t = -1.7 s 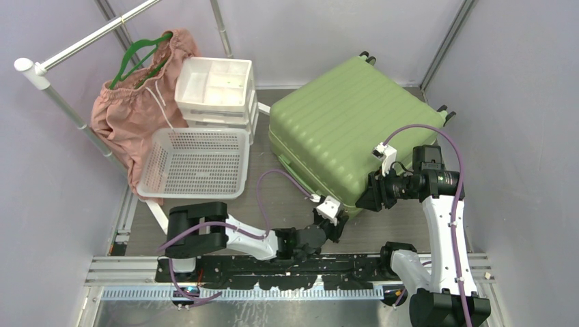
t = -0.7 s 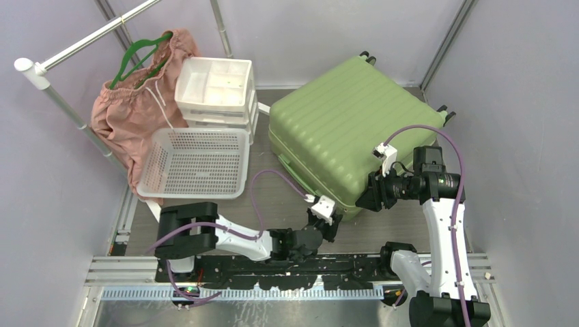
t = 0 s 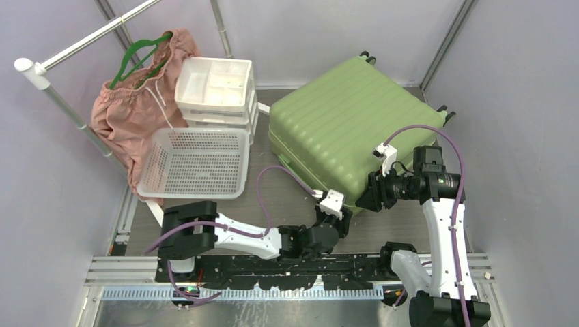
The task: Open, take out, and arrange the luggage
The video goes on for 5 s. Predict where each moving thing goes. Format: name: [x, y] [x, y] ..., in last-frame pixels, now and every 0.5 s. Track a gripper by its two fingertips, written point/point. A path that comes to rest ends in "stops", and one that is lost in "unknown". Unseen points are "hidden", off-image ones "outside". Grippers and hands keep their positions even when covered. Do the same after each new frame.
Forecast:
robot's left gripper: [340, 204]/[351, 209] [336, 210]/[348, 216] [315, 212]/[335, 230] [324, 226]/[336, 244] [313, 233]/[321, 246] [306, 228]/[313, 240] [298, 230]/[302, 237] [276, 223]/[278, 225] [269, 228]/[270, 230] [270, 228]/[272, 230] [277, 233]/[279, 236]
robot's right gripper: [356, 203]/[363, 197] [356, 203]/[363, 197] [357, 207]/[365, 195] [356, 217]/[354, 196] [357, 226]/[346, 210] [346, 234]/[333, 221] [338, 227]/[325, 216] [329, 217]/[318, 209] [334, 211]/[324, 204] [334, 211]/[330, 209] [331, 209]/[328, 207]

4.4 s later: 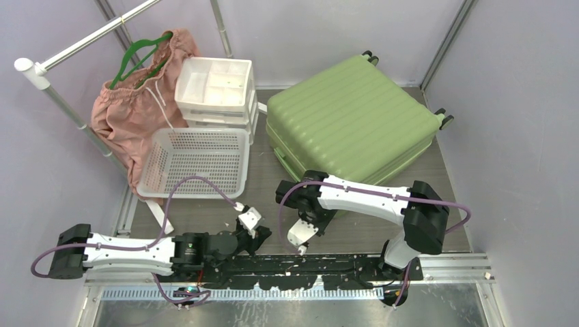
robot's left gripper: [270, 229]/[271, 231] [277, 232]/[279, 235] [284, 235]/[286, 237] [296, 229]/[300, 235] [320, 223]/[331, 237] [315, 217]/[329, 229] [317, 207]/[329, 216] [322, 205]/[332, 212] [327, 204]/[331, 206] stops
robot's right gripper: [334, 211]/[330, 208] [331, 209]/[329, 207] [323, 202]/[321, 201] [322, 197]/[313, 188] [332, 185]/[333, 165] [339, 184]/[346, 167] [337, 190]/[343, 173] stops

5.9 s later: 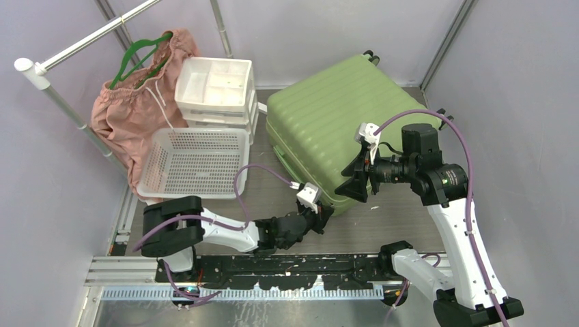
robot's left gripper: [332, 206]/[332, 207] [325, 206]/[326, 206] [324, 205]/[325, 206] [327, 204]/[328, 204] [320, 195]/[321, 195] [311, 204]/[323, 214] [324, 202]/[334, 209] [328, 203]/[330, 204] stops

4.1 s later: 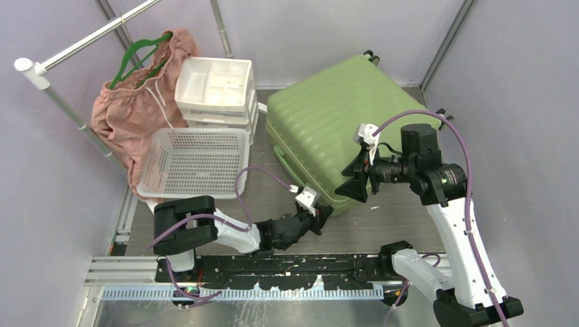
robot's left gripper: [331, 206]/[332, 207] [330, 205]/[332, 207] [330, 205]/[333, 207] [331, 206]/[332, 206] [331, 205]/[331, 206] [326, 206]/[327, 206] [325, 205]/[326, 205] [319, 199]/[320, 199] [306, 193]/[307, 193] stops
robot's right gripper: [336, 189]/[342, 172] [336, 189]/[342, 172] [336, 190]/[342, 173] [336, 190]/[341, 173] [336, 190]/[341, 173] [336, 190]/[342, 173] [336, 189]/[342, 172] [336, 190]/[343, 173] [337, 187]/[345, 170] [328, 161]/[337, 144] [315, 161]/[326, 144]

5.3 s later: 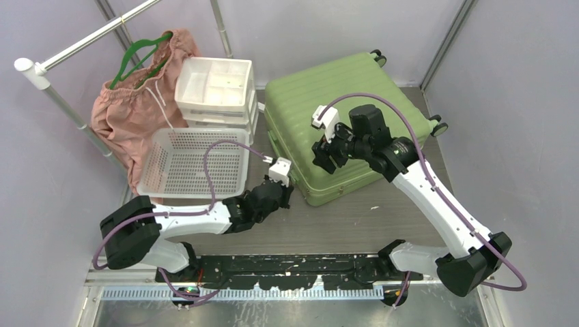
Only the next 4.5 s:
robot's left gripper: [292, 186]/[293, 186] [284, 196]/[292, 202] [296, 191]/[309, 205] [305, 189]/[311, 195] [308, 194]/[309, 195] [309, 195]/[312, 198] [311, 195]/[315, 199] [304, 190]/[312, 194] stops

